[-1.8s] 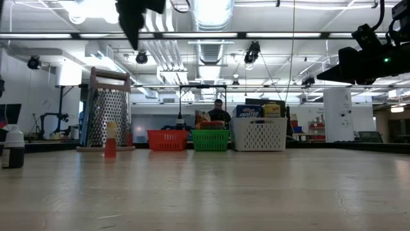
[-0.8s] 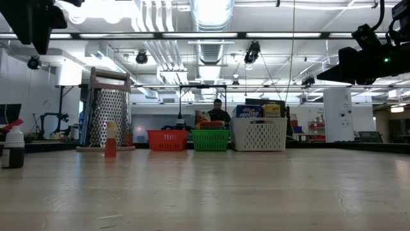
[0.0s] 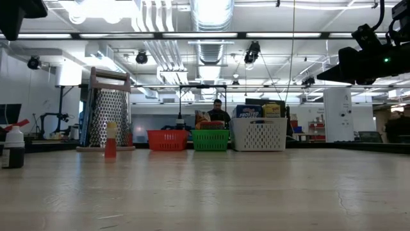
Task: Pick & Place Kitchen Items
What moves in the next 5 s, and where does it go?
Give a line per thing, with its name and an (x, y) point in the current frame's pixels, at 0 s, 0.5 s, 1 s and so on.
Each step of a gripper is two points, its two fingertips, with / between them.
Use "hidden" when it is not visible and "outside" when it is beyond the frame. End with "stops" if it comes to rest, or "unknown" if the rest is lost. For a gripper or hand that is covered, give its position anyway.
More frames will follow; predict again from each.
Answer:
yellow squeeze bottle: hidden hidden hidden hidden hidden hidden hidden hidden (9, 62) (95, 47) (155, 48)
robot's left gripper: (6, 12)/outside outside outside outside outside outside outside outside (6, 20)/outside outside (153, 21)/(153, 16)

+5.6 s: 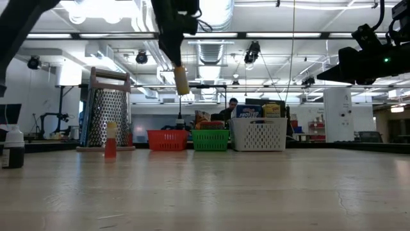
yellow squeeze bottle: (181, 78) (178, 100) (176, 115) (172, 124) (170, 130) stops
robot's left gripper: (176, 55)/(177, 52) (176, 79)/(177, 78) (175, 95)/(176, 95) (172, 105)/(173, 105) (169, 114)/(170, 114) (166, 114)/(168, 115) (166, 114)/(168, 115) (168, 114)/(170, 114) (168, 114)/(171, 114) (167, 112)/(169, 113) (165, 98)/(168, 97)

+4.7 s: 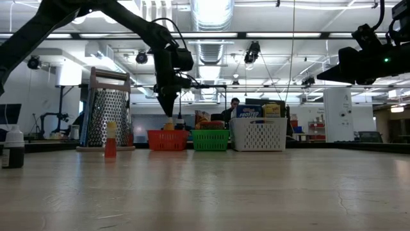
robot's left gripper: (167, 108)/(169, 109) (167, 85)/(171, 82) (165, 40)/(164, 31) (128, 9)/outside (107, 19)/(99, 3) (111, 58)/(103, 48) (117, 77)/(110, 71) (118, 96)/(112, 92) (118, 110)/(111, 108) (122, 116)/(115, 114) (123, 117)/(117, 116)

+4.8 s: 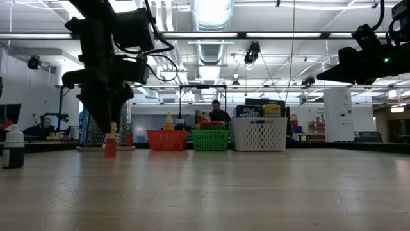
small red bottle with yellow cap: (111, 141) (111, 141) (115, 136) (163, 96) (171, 103) (163, 119) (161, 128) (161, 132) (159, 135) (161, 139) (160, 139)
robot's left gripper: (124, 117)/(117, 116) (123, 117)/(119, 116) (124, 115)/(120, 114) (163, 76)/(164, 73) (171, 84)/(172, 83) (163, 102)/(163, 102) (160, 115)/(161, 115) (162, 116)/(163, 117) (160, 121)/(161, 122) (162, 126)/(163, 127) (161, 126)/(162, 127)

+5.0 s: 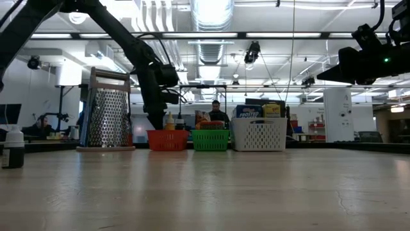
robot's left gripper: (161, 126)/(162, 127) (161, 127)/(162, 127) (161, 126)/(163, 127) (160, 125)/(162, 126) (162, 120)/(164, 121) (157, 105)/(158, 105) (155, 84)/(155, 81) (140, 37)/(138, 28) (82, 14)/(71, 1) (35, 45)/(20, 36) (7, 65)/outside

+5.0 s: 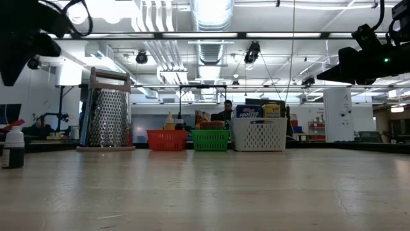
small dark bottle: hidden hidden hidden hidden hidden hidden hidden hidden (26, 123) (91, 100) (146, 84)
robot's left gripper: (7, 65)/outside outside outside outside outside outside outside outside outside (100, 74)/(98, 71) (155, 67)/(155, 65)

